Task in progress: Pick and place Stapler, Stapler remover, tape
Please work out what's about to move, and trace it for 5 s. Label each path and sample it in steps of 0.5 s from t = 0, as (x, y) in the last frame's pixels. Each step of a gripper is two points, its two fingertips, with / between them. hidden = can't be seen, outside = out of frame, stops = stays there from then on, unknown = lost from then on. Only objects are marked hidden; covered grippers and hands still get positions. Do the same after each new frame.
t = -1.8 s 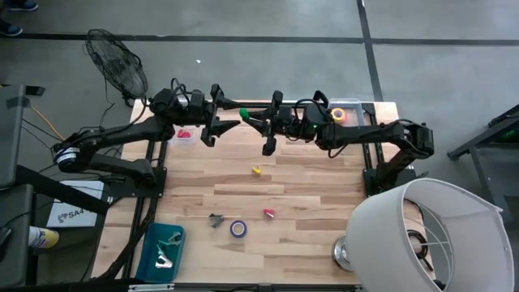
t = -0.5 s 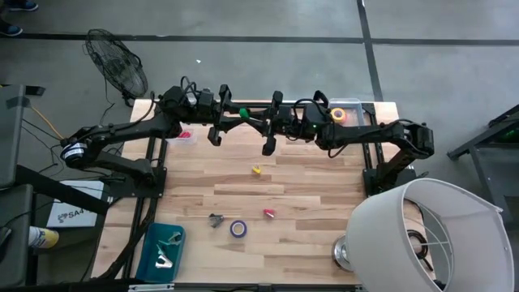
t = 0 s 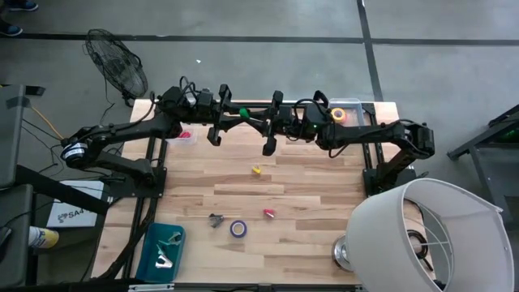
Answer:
robot's left gripper: (249, 111)/(248, 117) (249, 112)/(248, 116) (250, 113)/(250, 117) (227, 105)/(229, 108) (187, 114)/(189, 116) (186, 120)/(189, 122) (185, 119)/(193, 124) (199, 114)/(205, 120) (206, 114)/(210, 122) (205, 110)/(210, 119) (206, 110)/(210, 119)
robot's right gripper: (243, 118)/(244, 115) (243, 117)/(245, 111) (243, 124)/(244, 118) (248, 136)/(250, 132) (249, 134)/(251, 130) (250, 134)/(251, 130) (255, 140)/(257, 135) (262, 161)/(265, 156) (262, 177)/(267, 169) (258, 182)/(265, 173) (256, 175)/(265, 168)

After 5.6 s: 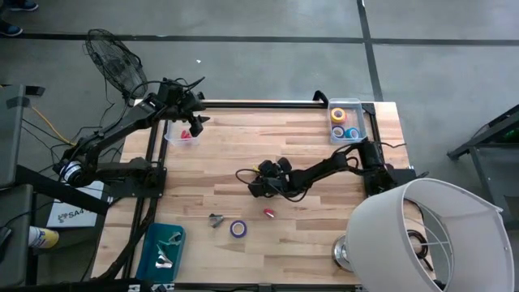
small yellow stapler: (257, 169) (257, 168) (250, 167) (242, 159) (241, 143) (241, 128) (240, 123) (240, 125) stops
robot's left gripper: (206, 110)/(210, 119) (206, 110)/(210, 119) (207, 111)/(210, 119) (218, 115)/(218, 124) (226, 113)/(223, 124) (236, 114)/(233, 126) (242, 119)/(239, 132) (242, 118)/(240, 131) (241, 123)/(240, 129) stops
robot's right gripper: (259, 173)/(264, 168) (259, 172)/(263, 170) (259, 173)/(260, 172) (245, 162)/(246, 160) (240, 133)/(241, 131) (241, 124)/(242, 122) (240, 127)/(241, 124) stops

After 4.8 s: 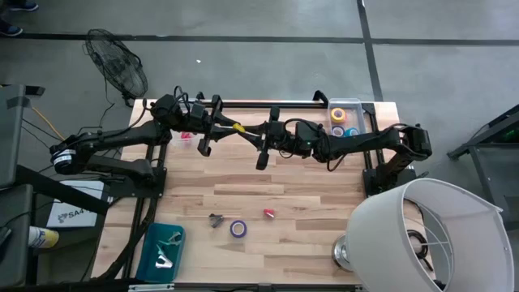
small yellow stapler: (238, 127) (239, 128) (242, 129) (232, 119) hidden hidden hidden hidden hidden hidden hidden
robot's left gripper: (241, 126)/(240, 130) (241, 126)/(240, 130) (243, 125)/(242, 129) (236, 116)/(237, 119) (199, 114)/(201, 116) (185, 118)/(187, 120) (186, 125)/(188, 127) (189, 127)/(192, 130) (189, 127)/(192, 131) (187, 123)/(193, 130) (192, 119)/(199, 127)
robot's right gripper: (239, 130)/(240, 128) (239, 131)/(240, 127) (239, 136)/(241, 130) (245, 143)/(248, 138) (246, 143)/(249, 138) (247, 142)/(249, 137) (247, 142)/(250, 137) (248, 142)/(251, 138) (248, 143)/(251, 138) (249, 147)/(252, 142) (253, 158)/(255, 153)

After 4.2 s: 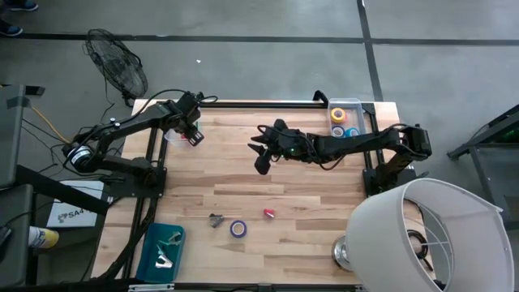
robot's left gripper: (188, 126)/(193, 131) (187, 119)/(194, 126) (192, 123)/(198, 131) (200, 142)/(204, 151) (204, 158)/(207, 168) (217, 187)/(217, 198) (220, 206)/(219, 217) (224, 208)/(223, 220) (224, 207)/(225, 222) (221, 202)/(224, 217) (213, 203)/(216, 218)
robot's right gripper: (248, 144)/(251, 139) (250, 149)/(253, 144) (255, 161)/(256, 156) (266, 169)/(268, 164) (269, 176)/(270, 171) (271, 181)/(272, 176) (274, 186)/(276, 181) (276, 190)/(278, 185) (280, 192)/(282, 187) stops

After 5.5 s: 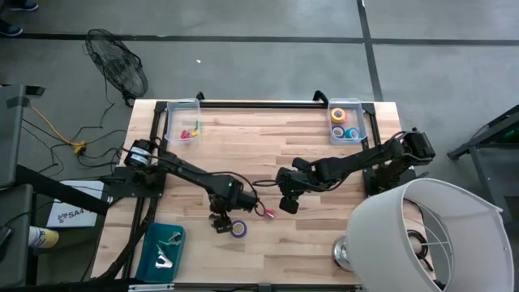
robot's left gripper: (215, 209)/(218, 224) (215, 209)/(218, 225) (213, 214)/(216, 229) (208, 215)/(210, 226) (209, 218)/(210, 224) (211, 218)/(211, 225) (211, 214)/(212, 230) (218, 212)/(220, 228) (217, 212)/(218, 226) (216, 216)/(216, 223) (212, 215)/(212, 219)

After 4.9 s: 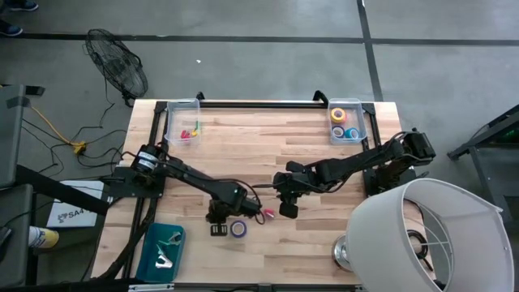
robot's left gripper: (212, 216)/(212, 220) (202, 220)/(201, 225) (181, 240)/(181, 245) (166, 244)/(167, 249) (159, 249)/(162, 253) (166, 252)/(168, 256) (168, 251)/(173, 259) (169, 242)/(177, 255) (202, 223)/(206, 238) (221, 213)/(226, 226) (231, 215)/(235, 226)

